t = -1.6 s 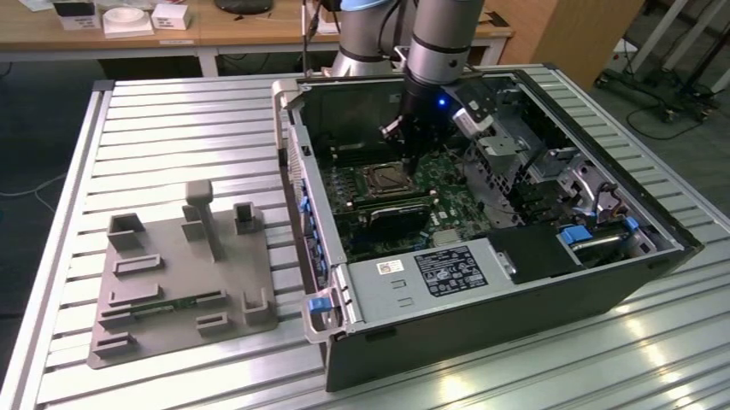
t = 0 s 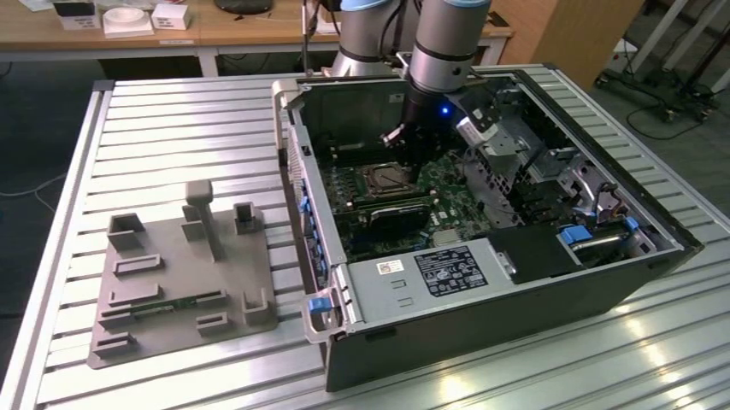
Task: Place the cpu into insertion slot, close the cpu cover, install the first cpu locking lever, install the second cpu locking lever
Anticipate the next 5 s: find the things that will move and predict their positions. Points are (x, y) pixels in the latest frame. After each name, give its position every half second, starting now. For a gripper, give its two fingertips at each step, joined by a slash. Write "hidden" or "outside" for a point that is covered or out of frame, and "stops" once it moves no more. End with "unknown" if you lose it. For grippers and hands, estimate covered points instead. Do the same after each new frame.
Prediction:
gripper: (409, 182)/(409, 182) (403, 183)/(403, 183) (396, 185)/(396, 185) (389, 187)/(388, 187) (383, 190)/(383, 190) (380, 191)/(380, 191) (379, 191)/(379, 191) (379, 191)/(379, 191) (378, 193)/(378, 193) stops

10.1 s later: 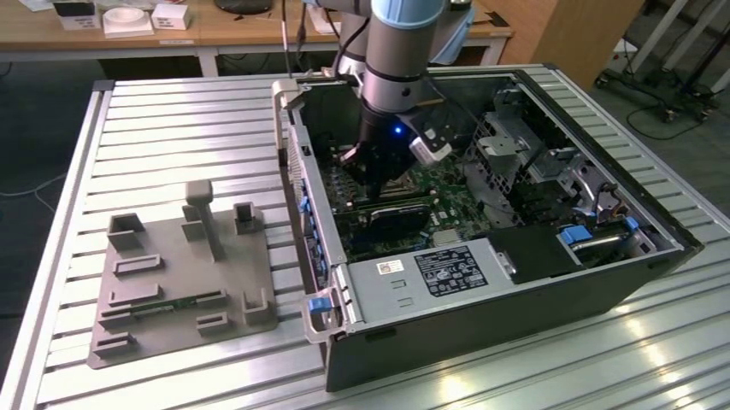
gripper: (373, 199)/(373, 199) (374, 193)/(374, 193) (373, 192)/(373, 192) (373, 188)/(373, 188) (375, 180)/(375, 180) (377, 179)/(377, 179) (382, 178)/(382, 178) (386, 178)/(386, 178) (386, 178)/(386, 178) stops

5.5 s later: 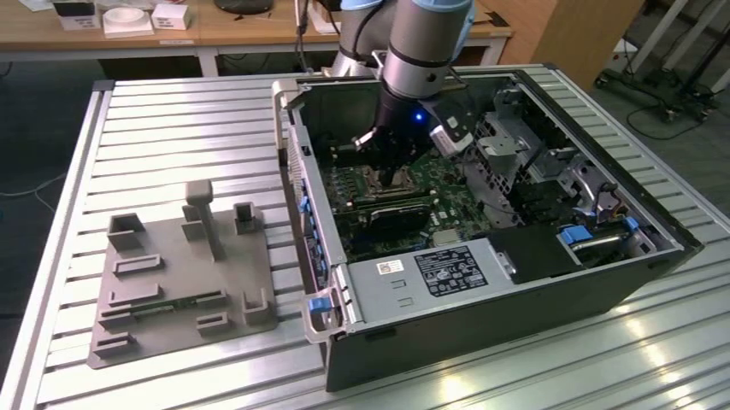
gripper: (385, 185)/(384, 185) (383, 187)/(383, 187) (379, 190)/(379, 190) (377, 193)/(377, 193) stops

